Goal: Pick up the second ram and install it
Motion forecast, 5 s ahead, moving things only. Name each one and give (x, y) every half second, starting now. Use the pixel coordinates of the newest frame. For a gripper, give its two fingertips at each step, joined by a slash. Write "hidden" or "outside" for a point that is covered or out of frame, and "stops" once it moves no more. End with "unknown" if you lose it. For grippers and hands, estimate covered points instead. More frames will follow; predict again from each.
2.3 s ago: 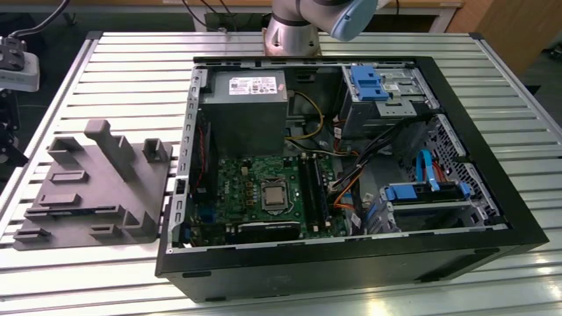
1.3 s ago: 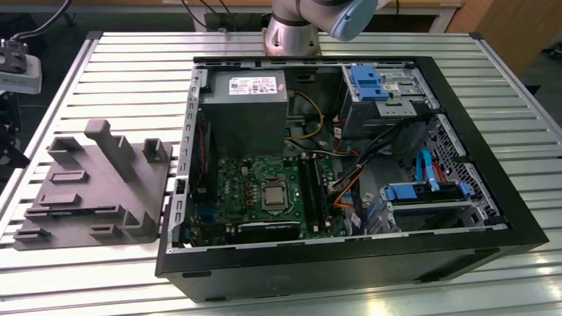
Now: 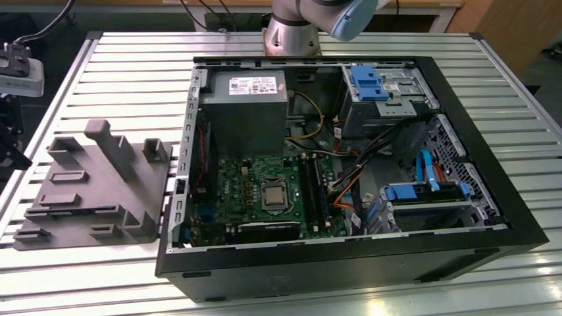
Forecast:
black two-finger robot gripper: (31, 162)/(28, 166) (32, 163)/(29, 167) (33, 165)/(31, 168) (35, 166)/(33, 170) (37, 167)/(34, 171) (38, 168)/(36, 172) (39, 171)/(37, 174) (40, 173)/(37, 176) (40, 174)/(38, 178) stops

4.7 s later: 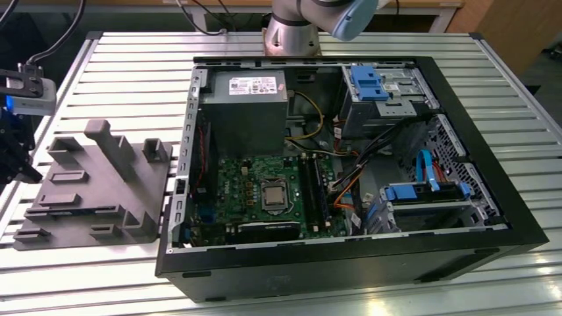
black two-finger robot gripper: (41, 177)/(39, 181) (42, 178)/(40, 182) (43, 179)/(40, 183) (44, 180)/(42, 184) (46, 181)/(43, 185) (47, 182)/(45, 185) (49, 182)/(46, 186) (50, 182)/(47, 186) stops

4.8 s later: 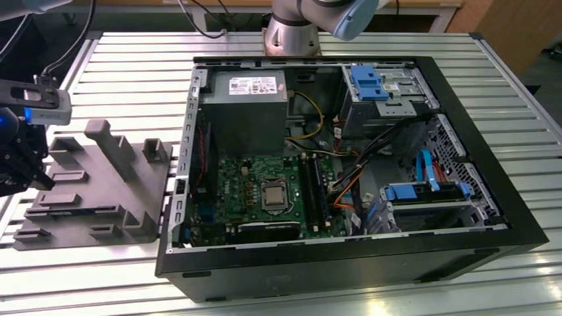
black two-finger robot gripper: (54, 183)/(51, 188) (55, 184)/(52, 188) (56, 185)/(53, 189) (57, 185)/(54, 189) (58, 186)/(55, 190) (59, 187)/(56, 191) (60, 188)/(58, 192) (61, 189)/(59, 193) stops

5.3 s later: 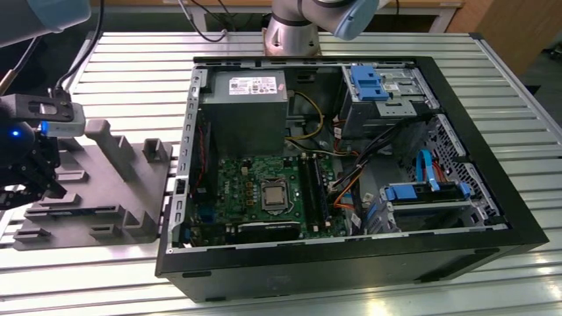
black two-finger robot gripper: (65, 191)/(62, 196) (66, 192)/(63, 197) (66, 194)/(63, 199) (66, 196)/(63, 200) (66, 197)/(63, 201) (66, 198)/(64, 202) (67, 199)/(64, 203) stops

